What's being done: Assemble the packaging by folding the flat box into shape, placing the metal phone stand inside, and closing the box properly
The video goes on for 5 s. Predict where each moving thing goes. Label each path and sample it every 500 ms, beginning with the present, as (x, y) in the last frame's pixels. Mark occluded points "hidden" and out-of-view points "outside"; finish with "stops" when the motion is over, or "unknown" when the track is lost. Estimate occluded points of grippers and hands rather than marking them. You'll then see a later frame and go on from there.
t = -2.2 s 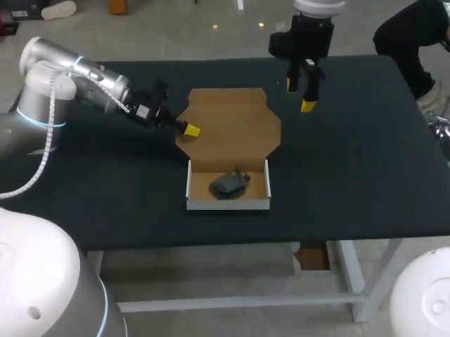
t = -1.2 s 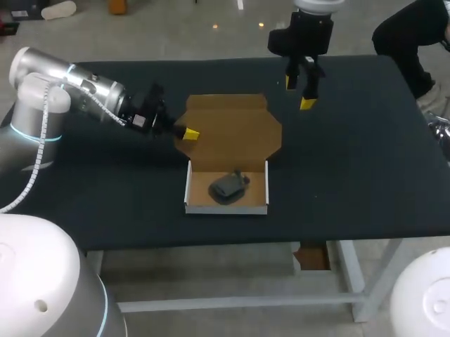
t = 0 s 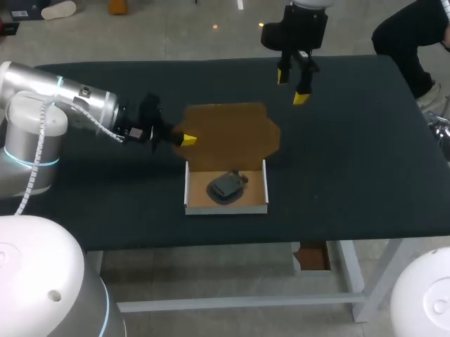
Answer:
cardboard box: (226, 156) (229, 159) (229, 159) (229, 159) (229, 159) (229, 159) (229, 159) (229, 159) (229, 160) (229, 163) (229, 166)
robot's right gripper: (290, 88) (289, 87) (286, 85) (271, 75) (247, 74) (234, 77) (228, 86) (226, 96) (226, 103) (230, 107) (231, 112)

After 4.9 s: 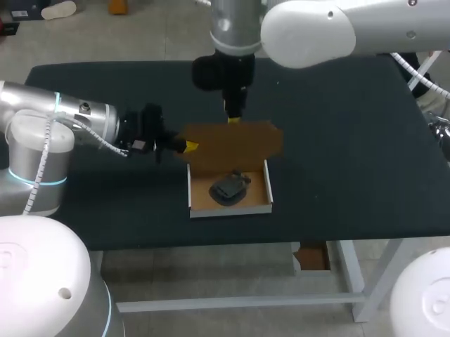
robot's left gripper: (191, 144) (191, 144) (191, 144) (191, 144) (191, 144) (191, 144) (191, 144) (191, 144) (192, 143) (194, 147) (192, 154)
robot's right gripper: (231, 111) (230, 116) (229, 120) (227, 121) (225, 124) (224, 123) (227, 109) (238, 91) (238, 91) (238, 91) (246, 95)

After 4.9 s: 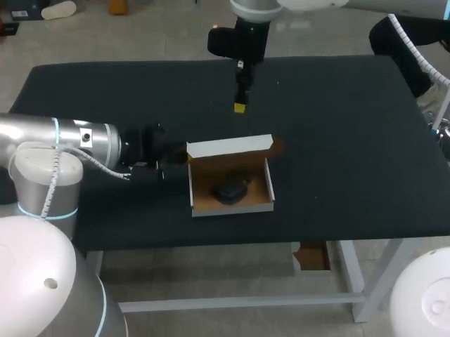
cardboard box: (231, 173) (231, 177) (231, 177) (232, 183) (232, 186) stops
robot's left gripper: (192, 153) (193, 156) (192, 156) (194, 163) (193, 167) (194, 171) (194, 173) (195, 175) stops
robot's right gripper: (243, 95) (250, 96) (254, 104) (264, 117) (265, 120) (266, 138) (271, 144) (272, 154) (271, 159) (273, 165) (274, 169)

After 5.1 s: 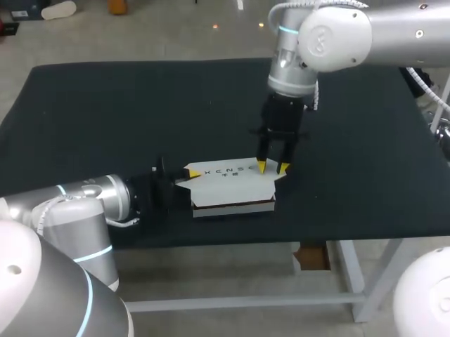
robot's left gripper: (194, 178) (192, 178) (186, 180) (168, 180) (145, 160) (146, 157) (160, 149) (162, 135) (167, 133) (180, 138) (180, 141)

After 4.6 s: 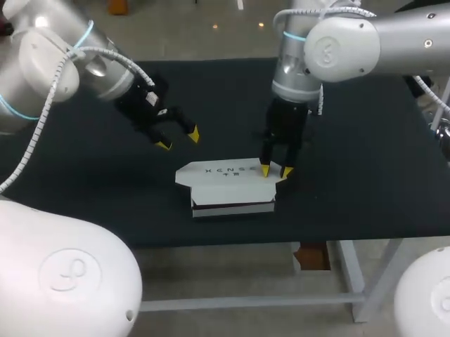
robot's left gripper: (179, 139) (183, 140) (196, 154) (193, 164) (192, 173) (193, 178) (192, 181) stops
robot's right gripper: (277, 173) (277, 173) (277, 173) (277, 173) (276, 175) (274, 177) (273, 178) (275, 180) stops

